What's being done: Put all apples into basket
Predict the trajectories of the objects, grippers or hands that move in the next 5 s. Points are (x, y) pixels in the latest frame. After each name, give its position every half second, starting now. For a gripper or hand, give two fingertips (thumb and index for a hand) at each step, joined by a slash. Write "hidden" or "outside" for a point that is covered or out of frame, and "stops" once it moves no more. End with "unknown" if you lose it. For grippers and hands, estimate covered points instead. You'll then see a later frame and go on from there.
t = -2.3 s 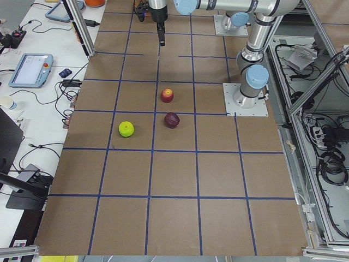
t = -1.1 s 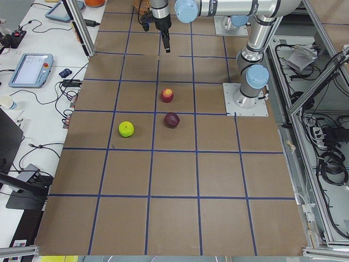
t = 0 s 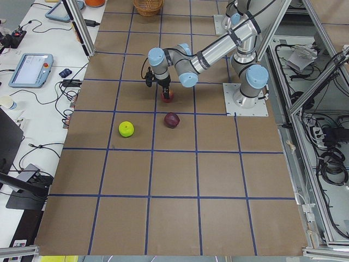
red-yellow apple: (167, 96) (164, 80) (161, 64) (158, 49) (156, 53) stops
dark red apple: (172, 120) (172, 120) (172, 120) (172, 120) (172, 120) (172, 120) (172, 120) (172, 120) (172, 120) (170, 117) (167, 113)
operator's hand: outside outside outside outside (11, 23)/(15, 22) (12, 33)/(10, 35) stops
robot's left gripper: (168, 99)/(167, 87) (166, 97)/(165, 87) (159, 65)/(157, 56) (158, 52)/(156, 44) (155, 54)/(154, 45) (144, 60)/(144, 49) (149, 92)/(152, 78) (161, 116)/(166, 102) (164, 121)/(170, 108) (166, 125)/(172, 112) (163, 119)/(166, 108)
robot's right gripper: outside outside outside outside outside outside (164, 11)/(167, 4) (154, 33)/(159, 25) (152, 47)/(157, 40) (153, 54)/(158, 47) (153, 58)/(158, 50)

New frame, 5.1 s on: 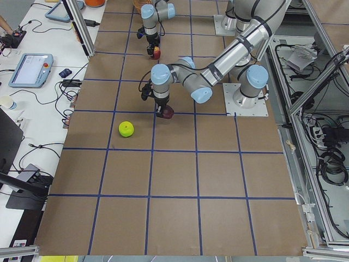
red-yellow apple: (155, 53) (153, 27) (152, 11) hidden hidden hidden hidden hidden hidden hidden hidden
dark red apple: (166, 112) (152, 81) (145, 60) (149, 56) (150, 53) stops
green apple: (127, 129) (127, 129) (127, 129) (127, 129) (127, 129) (127, 129) (127, 129) (127, 129) (127, 128) (128, 117) (133, 90)
robot's left gripper: (159, 113)/(162, 102) (146, 81)/(147, 71) (140, 63)/(141, 54) (146, 58)/(146, 49) (150, 55)/(148, 45) (134, 59)/(134, 47) (121, 101)/(124, 87) (121, 130)/(126, 117) (124, 135)/(129, 122) (127, 125)/(131, 113) (134, 88)/(136, 77)
robot's right gripper: (153, 57)/(158, 50) (150, 37)/(155, 31) (150, 10)/(153, 4) outside outside outside outside outside outside (155, 19)/(152, 12) (153, 42)/(151, 34)

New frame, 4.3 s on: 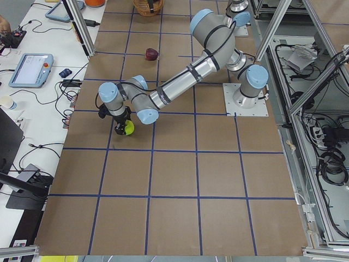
green apple: (127, 128) (131, 96) (135, 82) (139, 70) (141, 63) (144, 58) (148, 56) (152, 54) stops
robot's left gripper: (125, 134)/(130, 121) (132, 97)/(134, 86) (137, 79)/(139, 69) (139, 76)/(140, 65) (140, 73)/(140, 62) (145, 59)/(144, 48) (150, 54)/(152, 45) (153, 55)/(154, 46) (142, 55)/(143, 44) (146, 45)/(148, 32) (157, 43)/(158, 30)
robot's right gripper: (152, 12)/(151, 5) (154, 35)/(151, 27) (152, 52)/(150, 44) (152, 59)/(149, 51) (152, 54)/(150, 47) (150, 21)/(150, 14) outside outside (148, 1)/outside outside outside

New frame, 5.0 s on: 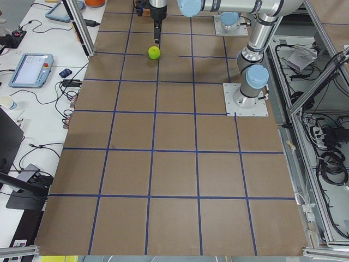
green apple: (154, 53) (154, 53) (154, 53) (154, 53) (154, 53) (154, 53) (154, 53) (154, 53) (153, 37) (151, 16) (149, 1)
robot's left gripper: (157, 43)/(158, 30) (160, 46)/(162, 34) (163, 44)/(166, 33) (169, 45)/(171, 33) (176, 45)/(177, 33) stops
robot's right gripper: outside (146, 10)/(146, 2) (149, 20)/(149, 12) (151, 32)/(152, 23) (151, 44)/(152, 35) (150, 50)/(151, 42) (152, 55)/(153, 47) (153, 58)/(153, 50) (152, 49)/(153, 42) (149, 18)/(151, 10) (149, 2)/outside

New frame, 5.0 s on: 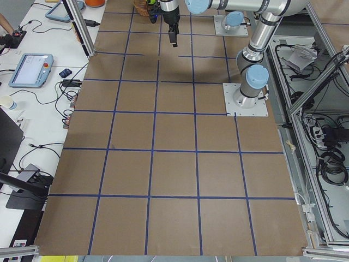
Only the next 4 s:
robot's right gripper: (149, 2)/outside (146, 0)/outside (147, 3)/outside outside outside outside outside outside outside

